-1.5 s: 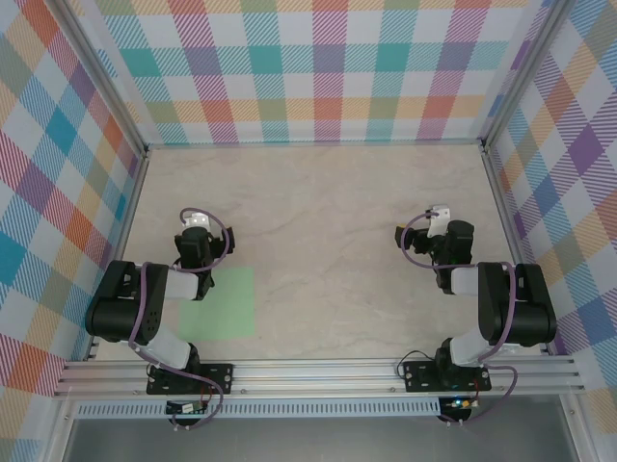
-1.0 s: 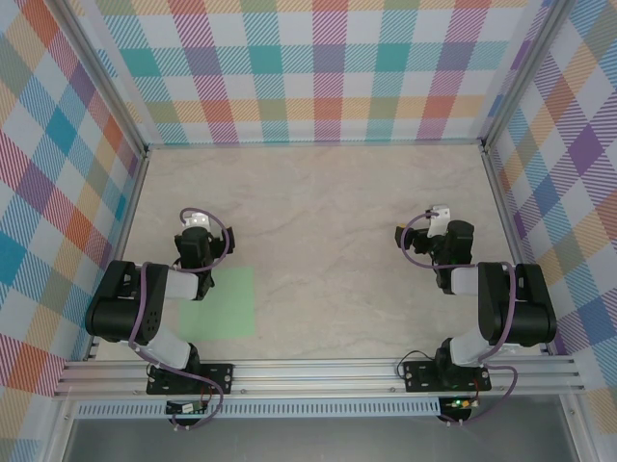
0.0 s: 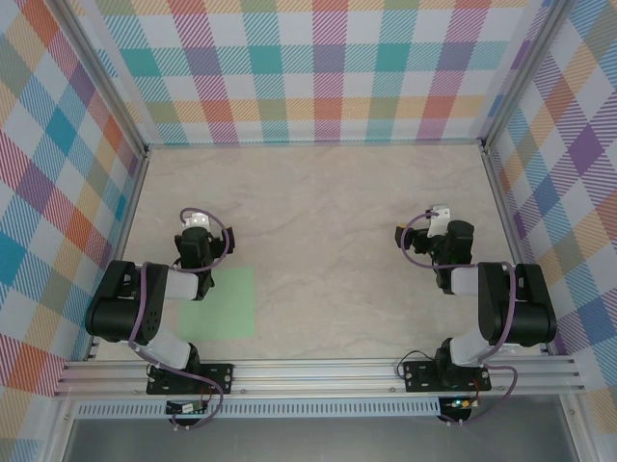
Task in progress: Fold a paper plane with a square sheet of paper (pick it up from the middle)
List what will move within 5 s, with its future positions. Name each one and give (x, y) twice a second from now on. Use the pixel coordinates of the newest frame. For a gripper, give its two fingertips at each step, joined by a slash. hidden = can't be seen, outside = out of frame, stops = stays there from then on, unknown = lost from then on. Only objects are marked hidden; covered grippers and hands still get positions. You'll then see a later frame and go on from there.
green square paper sheet: (218, 302) (218, 302) (218, 302) (218, 302) (219, 302) (228, 298) (265, 283) (273, 282) (273, 282) (311, 276) (320, 275)
robot's left gripper: (191, 233)/(224, 229) (198, 230)/(230, 228) (178, 218)/(212, 210) (192, 250)/(219, 232) (210, 299)/(237, 278) (225, 306)/(255, 288) (270, 287)/(298, 270) (221, 273)/(248, 250) (207, 288)/(234, 266) (222, 291)/(248, 272) (239, 291)/(265, 273)
robot's right gripper: (401, 225)/(430, 222) (401, 225)/(430, 222) (411, 199)/(440, 207) (371, 226)/(393, 241) (365, 239)/(388, 254) (353, 260)/(378, 274) (336, 276)/(360, 287) (292, 274)/(314, 280) (271, 277)/(293, 281) (313, 271)/(335, 277) (335, 262)/(357, 271)

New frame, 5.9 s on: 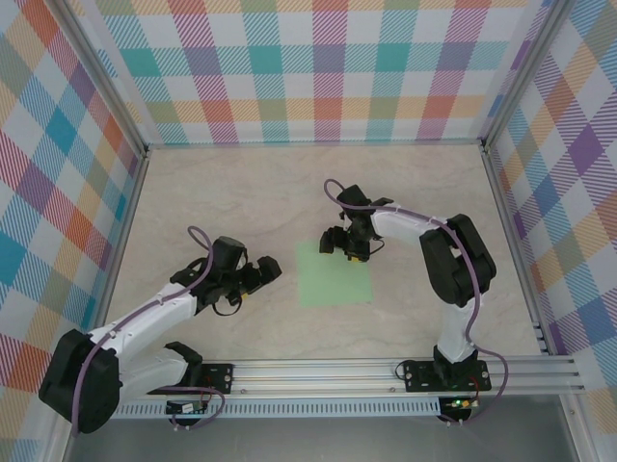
robot's left gripper: (251, 289)/(277, 273) (262, 285)/(288, 270) (267, 285)/(294, 271) (268, 281)/(294, 266) (263, 271)/(289, 256) (252, 266)/(278, 251) (258, 277)/(285, 261) (261, 279)/(287, 264) stops
robot's right gripper: (325, 253)/(348, 258) (325, 257)/(351, 260) (330, 260)/(355, 267) (329, 258)/(361, 265) (326, 260)/(360, 257) (324, 260)/(358, 256) (320, 264)/(354, 261) (317, 267)/(350, 265) stops

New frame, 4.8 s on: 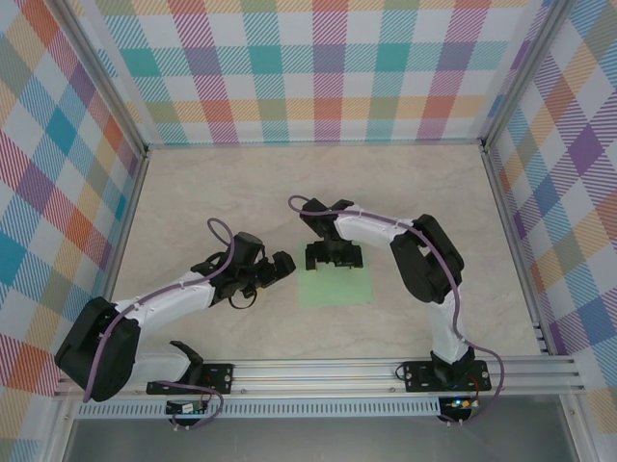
green square paper sheet: (335, 272) (335, 272) (334, 272) (332, 272) (324, 264) (314, 260) (317, 266) (324, 269) (330, 270) stops
robot's left gripper: (264, 282)/(290, 267) (265, 282)/(291, 267) (265, 282)/(291, 267) (265, 282)/(291, 267) (264, 282)/(290, 267) (269, 273)/(292, 255) (282, 280)/(301, 265) (300, 280)/(317, 269) (319, 275)/(325, 271) (319, 272)/(322, 271) (316, 273)/(319, 272)
robot's right gripper: (317, 268)/(349, 266) (317, 269)/(349, 267) (317, 269)/(348, 267) (322, 268)/(342, 267) (322, 257)/(330, 257) (310, 248)/(318, 254) (317, 257)/(333, 268) (332, 261)/(350, 272) (335, 262)/(352, 272) (333, 263)/(350, 271) (330, 265)/(344, 272)

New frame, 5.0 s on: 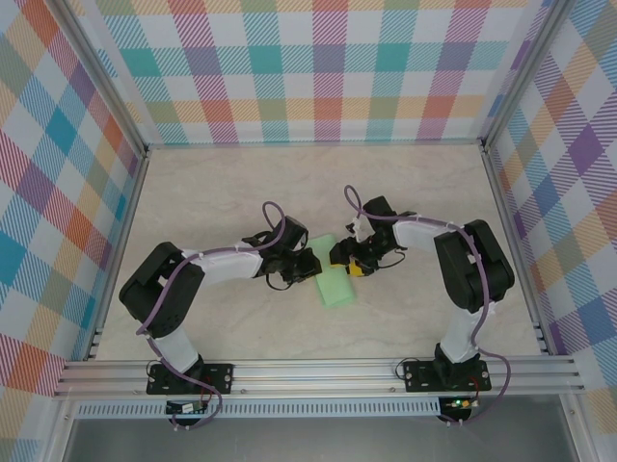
green square paper sheet: (330, 270) (329, 269) (327, 267) (324, 252) (320, 247) (321, 269) (322, 274) stops
robot's left gripper: (316, 273)/(319, 272) (306, 272)/(314, 268) (293, 266)/(305, 261) (277, 260)/(290, 253) (269, 262)/(282, 254) (278, 266)/(292, 258) (289, 275)/(303, 267) (302, 277)/(315, 269) (310, 273)/(315, 270) stops
robot's right gripper: (330, 265)/(345, 272) (329, 264)/(339, 269) (327, 258)/(336, 266) (322, 243)/(330, 251) (318, 238)/(326, 247) (320, 260)/(330, 270) (321, 269)/(338, 279) (328, 271)/(346, 280) (328, 271)/(345, 280) (331, 265)/(347, 274) (332, 274)/(345, 282)

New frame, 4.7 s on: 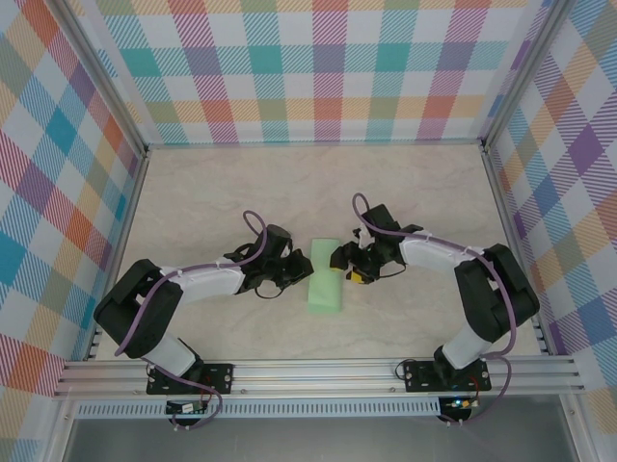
robot's left gripper: (311, 272)/(313, 271) (299, 277)/(309, 271) (274, 272)/(287, 265) (272, 275)/(285, 267) (272, 276)/(285, 269) (272, 277)/(285, 269) (272, 277)/(286, 269) (299, 272)/(300, 272) (314, 277)/(314, 277) stops

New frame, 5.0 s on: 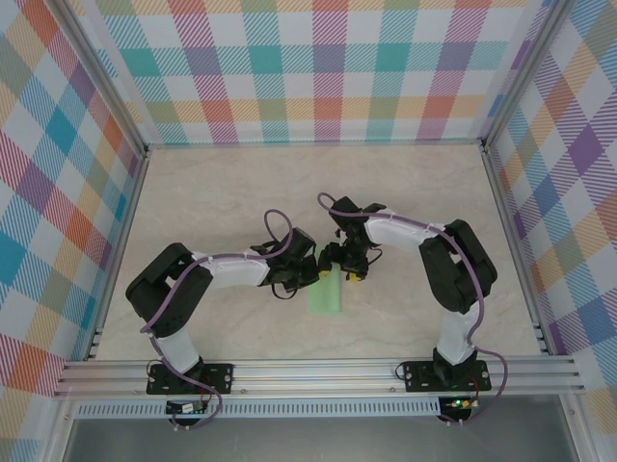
robot's right gripper: (324, 273)/(347, 278) (328, 267)/(333, 269) (328, 275)/(329, 276) (337, 286)/(338, 286) (334, 279)/(335, 279) (337, 293)/(338, 294) (334, 284)/(335, 285) (336, 299)/(338, 300) (334, 294)/(336, 295) (335, 303)/(336, 304) (333, 305)/(335, 306)

